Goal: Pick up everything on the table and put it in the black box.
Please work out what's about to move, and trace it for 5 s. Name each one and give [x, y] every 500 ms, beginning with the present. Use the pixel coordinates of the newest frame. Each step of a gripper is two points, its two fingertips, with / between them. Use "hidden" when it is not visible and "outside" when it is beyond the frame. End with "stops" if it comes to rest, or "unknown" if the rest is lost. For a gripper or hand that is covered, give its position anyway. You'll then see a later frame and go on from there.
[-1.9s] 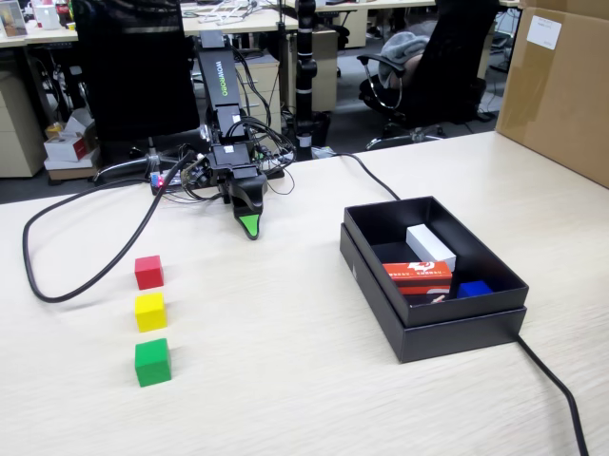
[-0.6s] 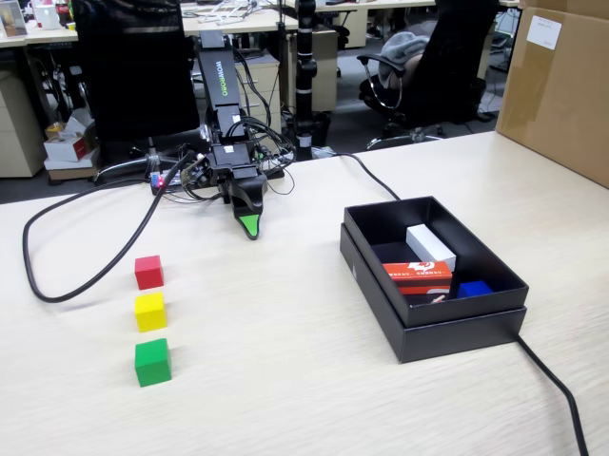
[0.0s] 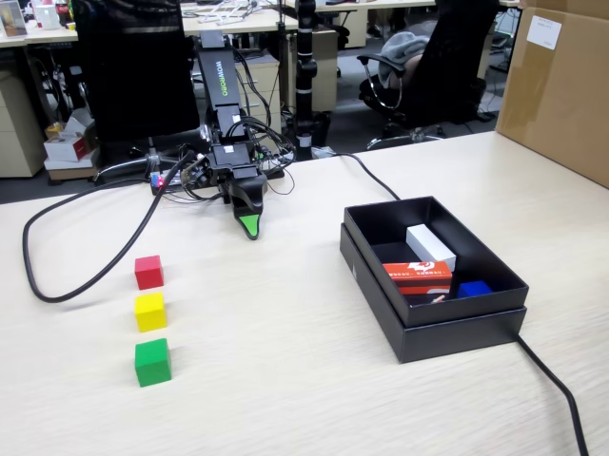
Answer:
red cube: [148, 273] [148, 273] [148, 273] [148, 273] [148, 273] [148, 273] [149, 272] [154, 266] [256, 167] [350, 156] [380, 204]
black robot gripper: [254, 238]/[258, 213] [258, 237]/[264, 212] [234, 194]/[237, 198] [181, 192]/[169, 201] [146, 240]/[130, 266] [149, 263]/[140, 292] [152, 271]/[147, 296] [157, 266]/[152, 283] [252, 169]/[264, 180] [343, 156]/[363, 167] [372, 201]/[389, 217]

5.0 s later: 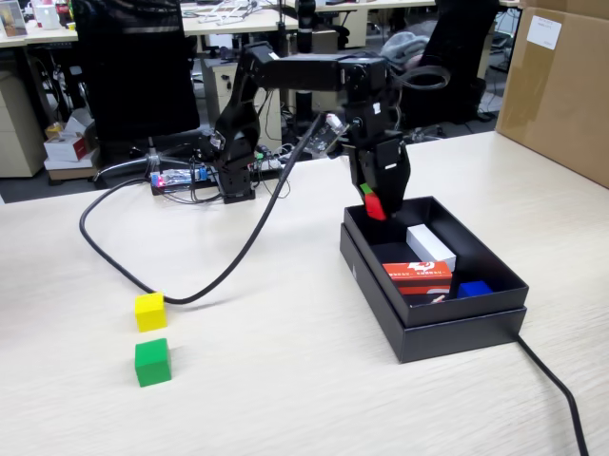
red cube: [380, 204] [386, 223] [392, 241] [399, 259] stops
yellow cube: [150, 312] [150, 313] [149, 313] [148, 314] [148, 314] [148, 314] [148, 311] [147, 307] [171, 268] [290, 171] [402, 162]
black robot gripper: [372, 201]/[389, 217] [361, 182]/[377, 188] [349, 162]/[364, 160] [338, 142]/[352, 132] [246, 214]/[247, 217] [153, 285]/[143, 301] [152, 293]/[144, 311] [151, 301]/[145, 320] [174, 269]/[171, 286] [285, 170]/[299, 185] [392, 161]/[417, 174]

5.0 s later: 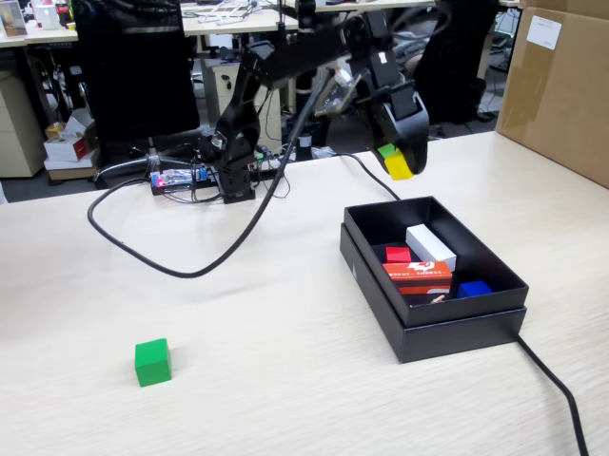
yellow cube: [402, 162] [397, 205] [394, 239] stops
green cube: [152, 362] [152, 362] [152, 362] [152, 362] [152, 362] [152, 362] [152, 360] [153, 351] [199, 309] [276, 245] [353, 181]
black robot gripper: [392, 161]/[417, 174] [389, 201]/[415, 214] [386, 232]/[419, 244] [343, 187]/[360, 182] [209, 235]/[198, 244] [181, 294]/[166, 309] [158, 341]/[142, 362] [157, 343]/[150, 365] [200, 306]/[203, 326] [273, 242]/[286, 257] [347, 178]/[368, 189]

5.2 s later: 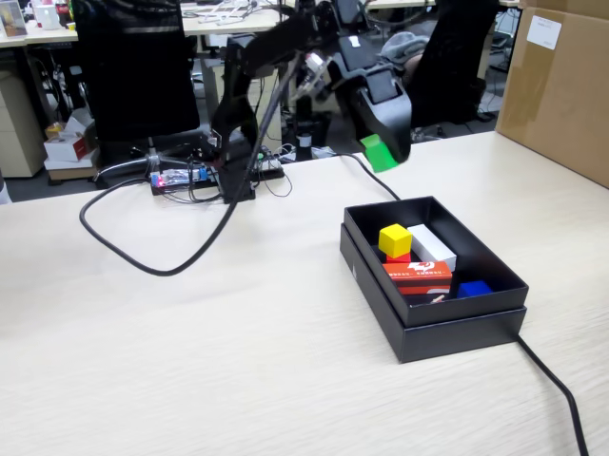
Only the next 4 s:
green cube: [383, 155] [401, 213] [386, 240] stops
black robot gripper: [376, 152]/[402, 162] [396, 203]/[425, 213] [376, 200]/[408, 202] [297, 180]/[312, 172] [264, 213]/[271, 210] [256, 234]/[262, 217] [259, 237]/[265, 211] [260, 237]/[267, 209] [261, 237]/[269, 207]

